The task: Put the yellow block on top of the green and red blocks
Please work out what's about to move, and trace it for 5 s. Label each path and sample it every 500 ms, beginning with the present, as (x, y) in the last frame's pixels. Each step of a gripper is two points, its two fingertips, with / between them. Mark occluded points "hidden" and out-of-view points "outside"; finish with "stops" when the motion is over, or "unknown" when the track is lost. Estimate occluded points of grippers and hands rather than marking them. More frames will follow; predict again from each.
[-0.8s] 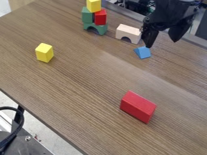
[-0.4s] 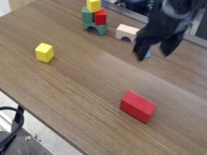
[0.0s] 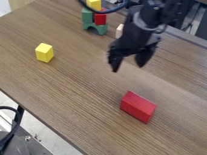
black robot gripper: (115, 72)/(141, 67) (98, 65)/(120, 58) (81, 58)/(98, 49) (64, 52)/(77, 40) (55, 54)/(66, 42) (48, 58)/(59, 46) (39, 61)/(52, 50) outside outside outside outside

